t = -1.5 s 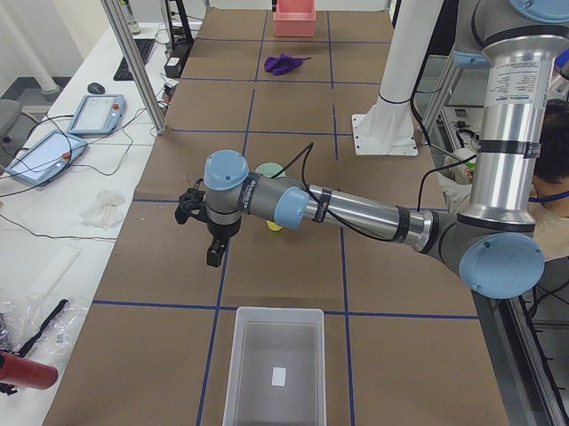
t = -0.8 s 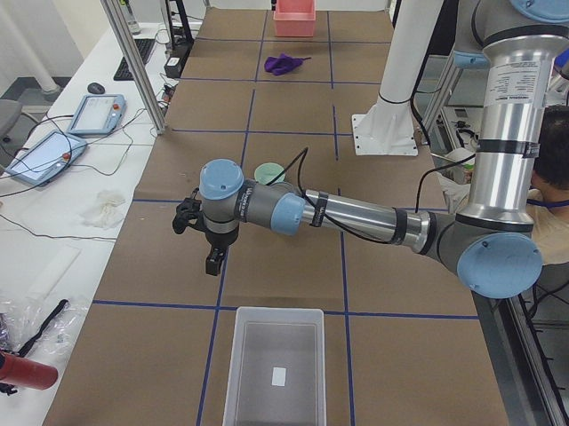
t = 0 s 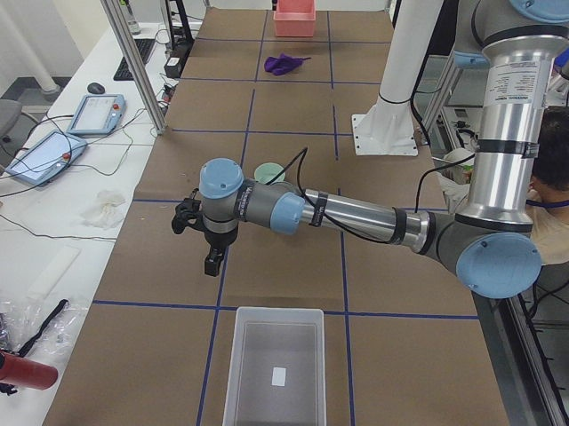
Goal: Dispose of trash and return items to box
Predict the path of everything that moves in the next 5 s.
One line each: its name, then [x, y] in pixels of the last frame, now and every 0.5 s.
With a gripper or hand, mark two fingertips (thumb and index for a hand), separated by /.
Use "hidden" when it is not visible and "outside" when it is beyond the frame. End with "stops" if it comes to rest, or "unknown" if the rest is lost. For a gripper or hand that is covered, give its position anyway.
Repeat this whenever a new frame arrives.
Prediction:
yellow cup: hidden hidden hidden [276, 218] [276, 218] [275, 216] [274, 205] [257, 249] [237, 305] [248, 321] [265, 331]
human hand on the left: outside outside outside [529, 186]/[525, 175] [524, 184]/[521, 173] [519, 182]/[517, 172] [519, 181]/[517, 170] [493, 177]/[489, 170] [462, 174]/[454, 170] stops
robot's left gripper: [213, 273]/[225, 245] [218, 262]/[231, 236] [252, 231]/[258, 207] [268, 228]/[272, 205] [274, 234]/[277, 213] [275, 231]/[276, 223] [271, 210]/[271, 210] [238, 235]/[238, 234] [228, 332]/[229, 331] [260, 340]/[260, 338] [265, 336]/[266, 335]
robot's right gripper: [274, 10]/[273, 3] [274, 11]/[273, 4] [274, 14]/[272, 7] [274, 15]/[273, 8] [274, 16]/[273, 9] [275, 16]/[273, 10] [274, 17]/[272, 12] [275, 29]/[274, 24] [277, 37]/[277, 32] stops

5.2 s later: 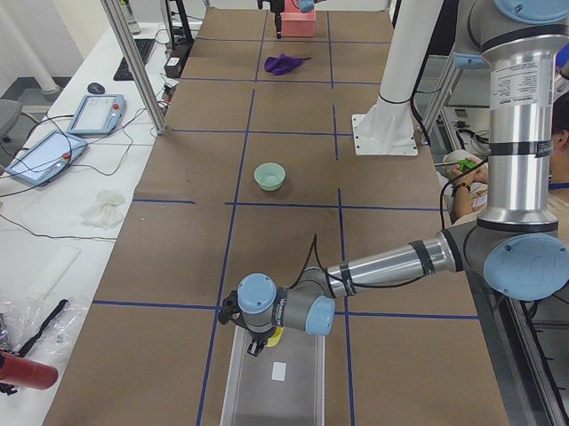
pale green bowl: [269, 176] [269, 176] [269, 176] [269, 176] [269, 176] [269, 176] [269, 176] [267, 174] [260, 165] [238, 164] [241, 225]
purple cloth: [284, 64] [284, 64] [284, 64] [284, 64] [283, 62] [279, 44] [274, 21] [274, 4] [290, 4] [301, 4] [303, 8]
robot's left gripper: [264, 341]/[265, 340] [255, 338]/[262, 324] [216, 282]/[228, 252] [236, 214]/[241, 189] [262, 202]/[265, 181] [268, 198]/[270, 179] [271, 195]/[272, 179] [272, 188]/[272, 187] [256, 178]/[256, 177] [220, 181]/[220, 180] [192, 226]/[192, 226]
robot's right gripper: [278, 39]/[277, 34] [278, 40]/[278, 35] [282, 53]/[283, 47] [283, 64]/[286, 57] [282, 59]/[282, 58] [270, 27]/[271, 26] outside outside outside outside outside

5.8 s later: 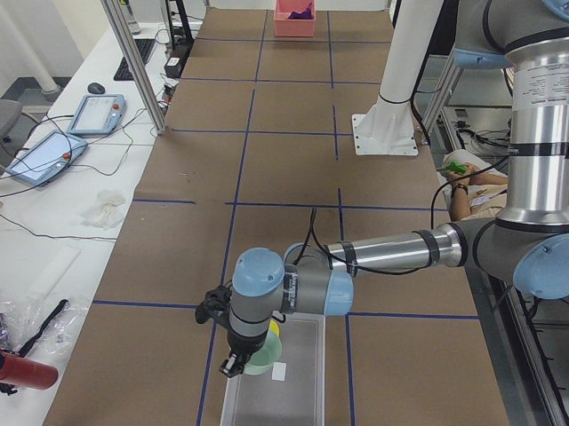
pale green bowl: [260, 353] [281, 375] [284, 383] [285, 390] [285, 395] stops
robot's left gripper: [238, 369]/[239, 368] [270, 396]/[270, 395] [277, 409]/[277, 407] [280, 409]/[281, 407] [275, 415]/[281, 400] [251, 397]/[262, 365] [222, 279]/[230, 253] [228, 225]/[235, 201] [232, 219]/[242, 196] [239, 251]/[253, 227] [237, 258]/[251, 232]
robot's right gripper: outside outside outside outside outside outside outside [269, 5]/outside [272, 11]/[273, 5] stops

